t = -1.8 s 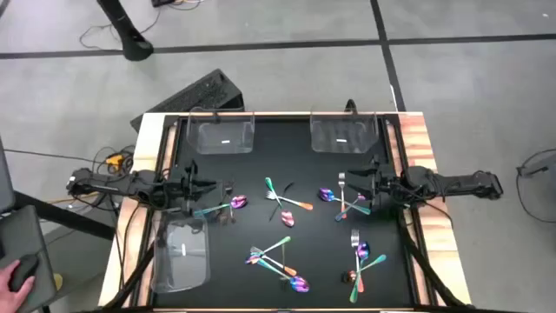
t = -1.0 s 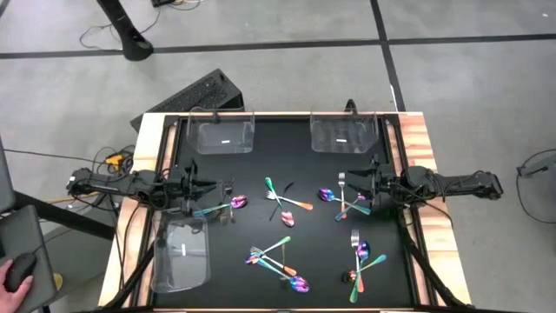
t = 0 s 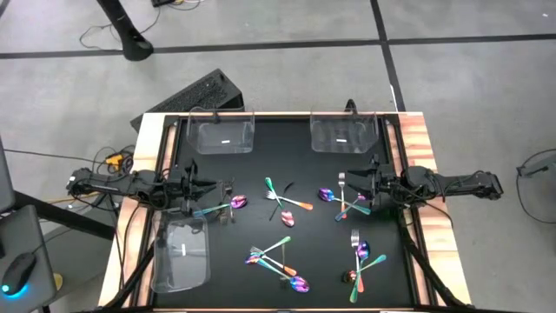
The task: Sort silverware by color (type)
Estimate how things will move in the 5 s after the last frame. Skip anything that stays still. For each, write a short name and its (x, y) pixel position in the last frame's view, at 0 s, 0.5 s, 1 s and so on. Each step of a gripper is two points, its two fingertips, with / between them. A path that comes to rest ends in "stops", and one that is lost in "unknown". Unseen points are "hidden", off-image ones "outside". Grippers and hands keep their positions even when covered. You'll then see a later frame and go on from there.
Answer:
small blue-handled iridescent spoon: (354, 203) (354, 203) (354, 203) (354, 203) (354, 203) (354, 203) (354, 203) (353, 204) (353, 203) (352, 191) (352, 183)
left gripper: (217, 182)/(216, 187) (215, 170)/(215, 175) (215, 169)/(215, 173) (212, 164)/(213, 168) (208, 157)/(210, 162) (209, 156)/(212, 162) (212, 157)/(216, 165) (212, 155)/(217, 163) stops
right gripper: (347, 171)/(347, 184) (347, 171)/(347, 184) (353, 160)/(353, 172) (352, 161)/(351, 172) (349, 165)/(347, 175) (351, 172)/(351, 182) (356, 180)/(359, 191) (356, 189)/(363, 199) (354, 195)/(361, 203) (353, 191)/(358, 196) (353, 185)/(357, 190)

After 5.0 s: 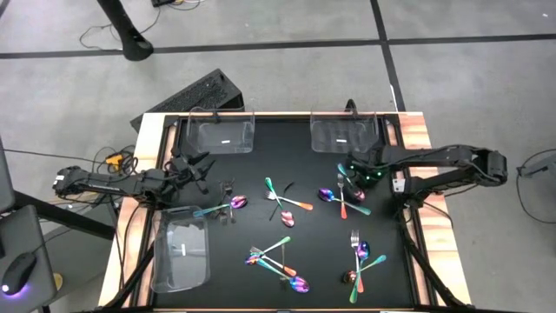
small blue-handled iridescent spoon: (352, 183) (350, 183) (351, 184) (338, 157) (337, 143) (339, 134) stops
large teal-handled iridescent spoon: (342, 201) (342, 201) (342, 201) (342, 201) (342, 201) (342, 201) (342, 201) (342, 201) (342, 201) (342, 191) (342, 167)
right gripper: (353, 185)/(357, 190) (349, 185)/(353, 190) (348, 184)/(351, 188) (342, 158)/(344, 163) (344, 143)/(344, 148) (346, 134)/(346, 141) (342, 138)/(342, 150) (343, 161)/(342, 173) (344, 184)/(342, 195) (344, 188)/(342, 198) (343, 165)/(341, 173)

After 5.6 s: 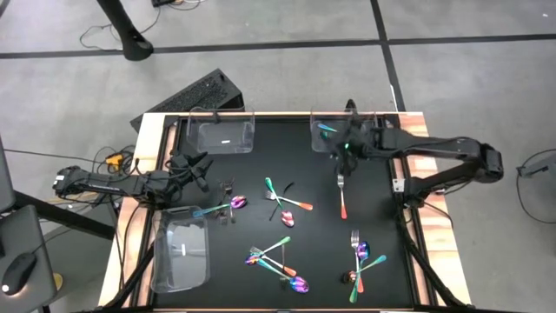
large teal-handled iridescent spoon: (342, 138) (337, 128) stops
large green-handled iridescent spoon: (280, 203) (280, 203) (280, 203) (280, 203) (280, 203) (281, 201) (281, 199) (298, 183) (318, 162) (339, 142) (339, 143)
left gripper: (208, 152)/(213, 160) (208, 153)/(214, 159) (208, 153)/(215, 159) (210, 154)/(216, 161) (211, 155)/(216, 161) (211, 155)/(216, 161) (211, 155)/(216, 161) (211, 155)/(217, 161) (211, 155)/(217, 161) (211, 156)/(217, 162) (227, 178)/(227, 187)
right gripper: (341, 137)/(341, 143) (340, 127)/(339, 135) (324, 151)/(322, 162) (297, 193)/(301, 202) (283, 205)/(288, 213) (283, 205)/(287, 211) (285, 201)/(288, 206) (302, 182)/(303, 188) (323, 160)/(322, 167) (343, 137)/(341, 145) (311, 156)/(310, 167)

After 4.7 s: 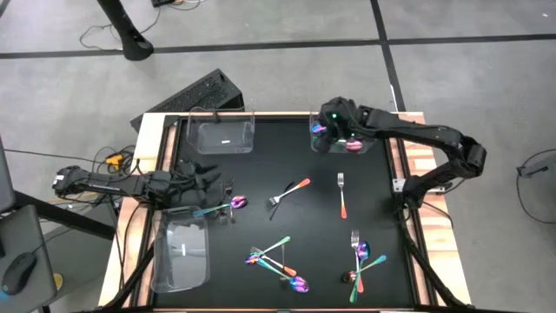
large blue-handled iridescent spoon: (222, 206) (222, 206) (222, 206) (222, 206) (222, 205) (222, 204) (233, 189) (244, 176) (255, 165) (275, 156) (303, 147)
clear plastic bin: (181, 250) (180, 251) (180, 252) (180, 252) (180, 255) (181, 262) stops
left gripper: (219, 166)/(222, 174) (233, 185)/(230, 197) (235, 200)/(228, 214) (236, 200)/(230, 213) (236, 199)/(232, 210) (234, 197)/(234, 203) (236, 181)/(239, 185) (246, 165)/(248, 169) (259, 150)/(259, 155) (261, 147)/(261, 153) (257, 150)/(258, 158)
right gripper: (328, 136)/(325, 147) (300, 170)/(301, 181) (288, 180)/(291, 190) (286, 182)/(292, 191) (286, 184)/(293, 193) (288, 186)/(296, 194) (288, 186)/(295, 196) (277, 174)/(280, 184) (263, 159)/(261, 169) (275, 149)/(271, 159) (303, 142)/(300, 152)

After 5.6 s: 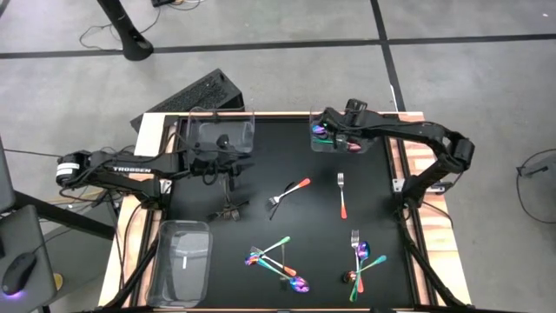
large blue-handled iridescent spoon: (284, 275) (284, 275) (284, 275) (284, 275) (284, 275) (283, 275) (280, 274) (271, 270) (300, 221) (337, 160) (346, 129)
small green-handled iridescent spoon: (267, 250) (267, 250) (267, 250) (267, 250) (267, 250) (267, 250) (263, 254) (255, 264) (260, 232) (262, 223) (262, 223)
left gripper: (252, 155)/(255, 164) (258, 182)/(258, 192) (261, 213)/(259, 223) (255, 232)/(248, 243) (256, 230)/(250, 240) (257, 227)/(252, 237) (257, 226)/(254, 235) (256, 224)/(254, 235) (256, 220)/(255, 230) (255, 209)/(256, 219) (257, 188)/(259, 198)
right gripper: (336, 133)/(334, 143) (318, 152)/(318, 163) (302, 225)/(307, 237) (300, 277)/(307, 292) (299, 276)/(303, 292) (299, 275)/(299, 291) (298, 274)/(295, 287) (295, 270)/(293, 277) (323, 226)/(321, 233) (356, 166)/(354, 172) (362, 130)/(360, 138)

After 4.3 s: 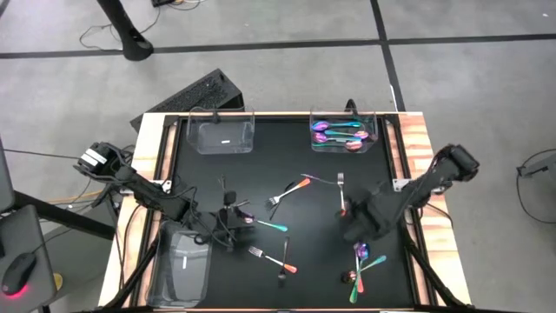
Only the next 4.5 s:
large blue-handled iridescent spoon: (328, 183) (351, 126) (340, 133) stops
orange-handled fork: (342, 195) (342, 195) (342, 195) (342, 195) (342, 195) (342, 195) hidden (342, 195) (336, 191) (314, 181)
left gripper: (255, 217)/(255, 226) (256, 198)/(257, 209) (259, 174)/(261, 183) (267, 166)/(268, 175) (267, 162)/(268, 170) (267, 162)/(268, 170) (265, 164)/(266, 173) (261, 165)/(262, 173) (261, 163)/(263, 170) (266, 158)/(268, 166)
right gripper: (351, 190)/(349, 197) (364, 129)/(362, 135) (358, 132)/(356, 142) (358, 183)/(363, 193) (354, 246)/(366, 252) (347, 261)/(359, 266) (330, 206)/(339, 213) (335, 193)/(346, 197) (334, 190)/(339, 193) (314, 181)/(317, 185)

